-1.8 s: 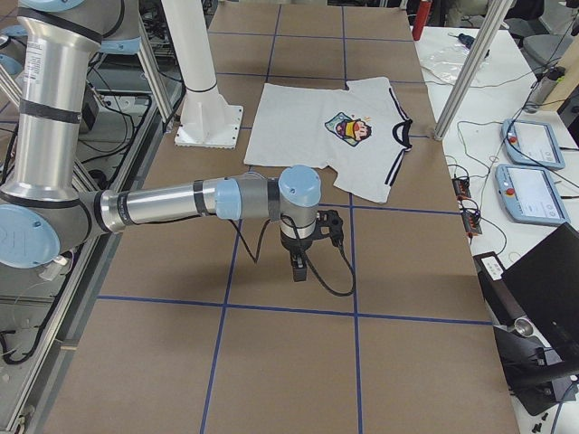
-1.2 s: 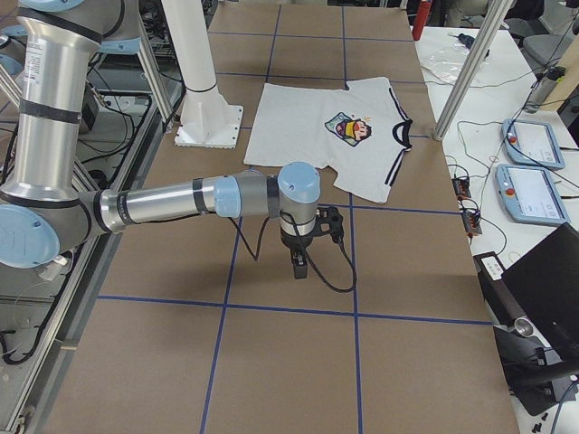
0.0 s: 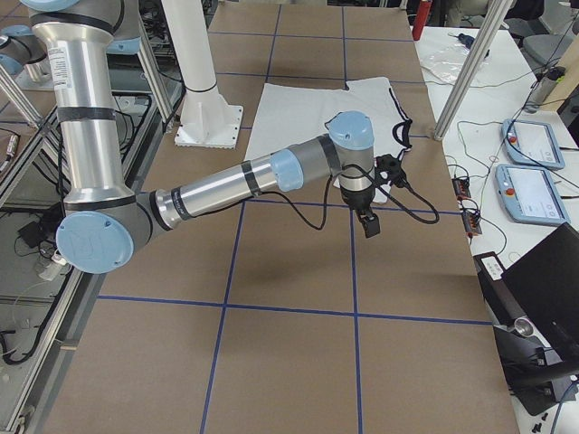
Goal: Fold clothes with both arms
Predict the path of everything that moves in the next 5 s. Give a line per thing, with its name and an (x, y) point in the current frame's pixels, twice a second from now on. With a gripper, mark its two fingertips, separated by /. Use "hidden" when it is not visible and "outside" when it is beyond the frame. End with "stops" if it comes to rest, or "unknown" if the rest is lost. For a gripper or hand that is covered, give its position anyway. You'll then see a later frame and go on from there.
robot's right gripper: (353, 209)/(368, 235) (384, 201)/(397, 226) (397, 174)/(403, 196) (391, 175)/(395, 194) (388, 184)/(391, 202) (387, 191)/(389, 205) (386, 195)/(388, 204) (386, 199)/(386, 202) (387, 196)/(387, 196) (390, 174)/(390, 174) (387, 150)/(387, 150)

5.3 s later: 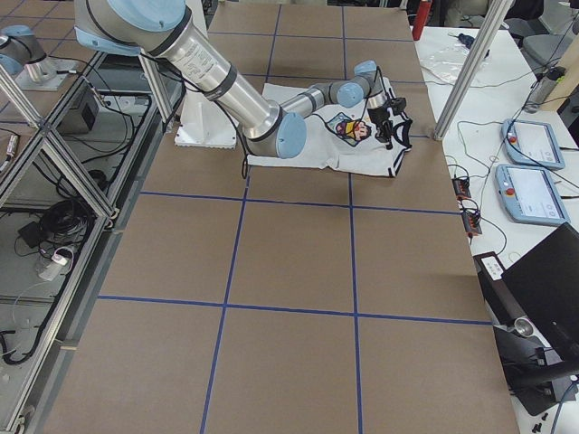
robot's left gripper: outside outside outside outside (356, 11)/(353, 17) (362, 54)/(363, 57) (372, 78)/(374, 82) (382, 75)/(384, 80) (387, 73)/(389, 78) (386, 77)/(388, 81) (384, 80)/(385, 84)
robot's right gripper: (390, 149)/(390, 150) (393, 153)/(393, 153) (395, 139)/(392, 147) (395, 126)/(397, 141) (381, 152)/(387, 174) (374, 162)/(381, 185) stops

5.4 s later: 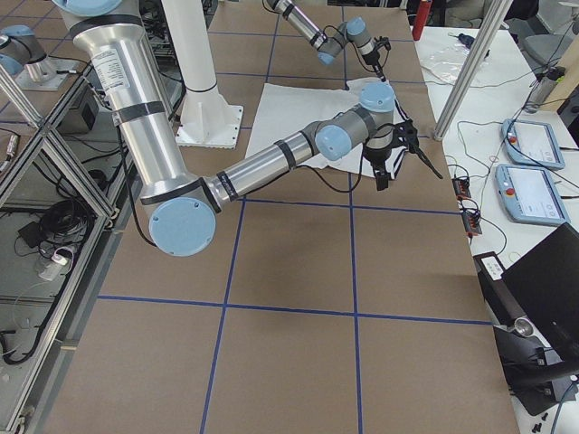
robot's left gripper: (384, 82)/(384, 83) (387, 81)/(387, 81) (392, 83)/(392, 84) (387, 98)/(387, 98) (386, 101)/(387, 103) (373, 86)/(374, 94) (344, 68)/(344, 76) (299, 70)/(299, 75) (270, 84)/(272, 88) stops
robot's right gripper: (374, 166)/(380, 189) (374, 166)/(380, 189) (374, 167)/(380, 189) (374, 168)/(380, 191) (375, 172)/(381, 195) (370, 158)/(374, 181) (329, 131)/(325, 151) (278, 126)/(270, 145) (259, 132)/(249, 150) stops

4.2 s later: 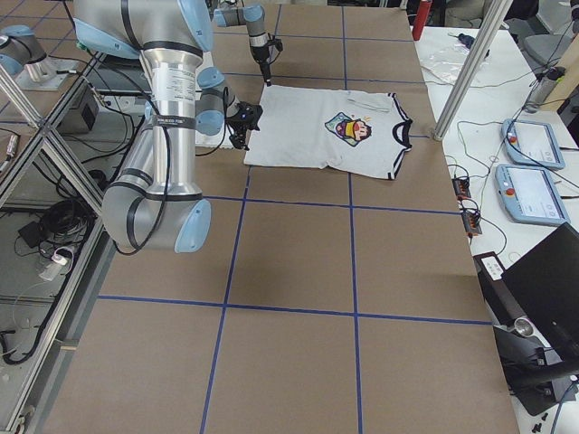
robot's right gripper: (258, 132)/(248, 150) (256, 131)/(247, 149) (256, 131)/(246, 149) (255, 131)/(246, 149) (256, 130)/(247, 149) (255, 131)/(246, 149) (252, 134)/(242, 151) (250, 146)/(239, 159) (249, 149)/(238, 162) (251, 149)/(241, 162) (255, 153)/(245, 166)

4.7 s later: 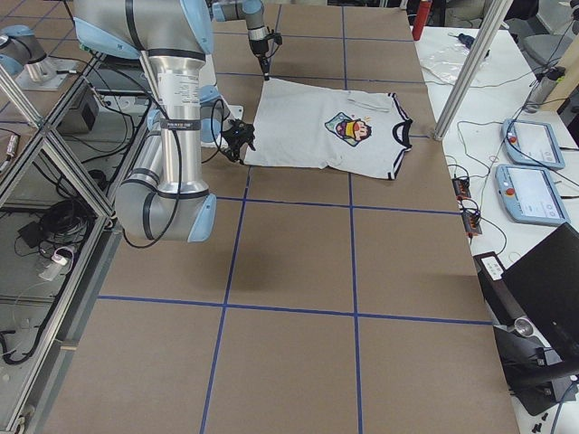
robot's left gripper: (267, 82)/(268, 82) (267, 82)/(267, 82) (268, 82)/(268, 82) (267, 83)/(267, 83) (267, 82)/(267, 83) (267, 83)/(267, 83) (267, 83)/(267, 83) (267, 83)/(267, 83) (267, 83)/(267, 83) (267, 83)/(267, 83) (259, 63)/(259, 64)
robot's right gripper: (254, 151)/(243, 164) (256, 154)/(246, 166) (258, 153)/(250, 163) (257, 156)/(253, 161) (255, 155)/(251, 161) (253, 155)/(248, 161) (251, 155)/(247, 160) (250, 156)/(246, 162) (249, 158)/(246, 162) (247, 158)/(247, 158) (236, 128)/(236, 129)

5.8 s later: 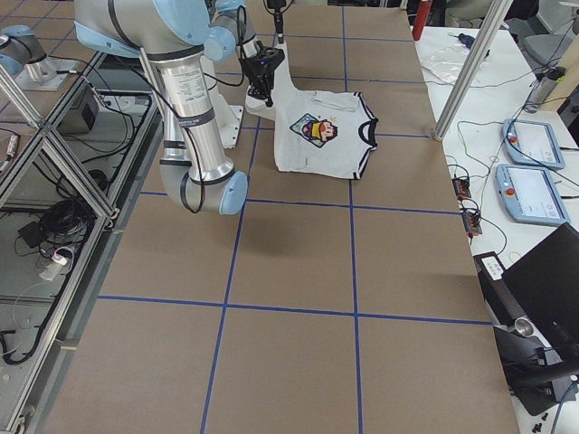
white printed T-shirt: (314, 123) (320, 125) (326, 128) (330, 130) stops
robot's left gripper: (283, 46)/(283, 46) (324, 54)/(324, 55) (350, 68)/(350, 68) (362, 81)/(363, 81) (365, 87)/(365, 87) (364, 84)/(364, 88) (347, 71)/(346, 80) (317, 79)/(316, 87) (310, 86)/(309, 94) (310, 88)/(309, 95) (308, 92)/(307, 96)
robot's right gripper: (272, 106)/(272, 107) (318, 121)/(318, 122) (348, 140)/(348, 140) (358, 160)/(358, 160) (360, 165)/(360, 166) (362, 163)/(360, 167) (360, 151)/(355, 166) stops

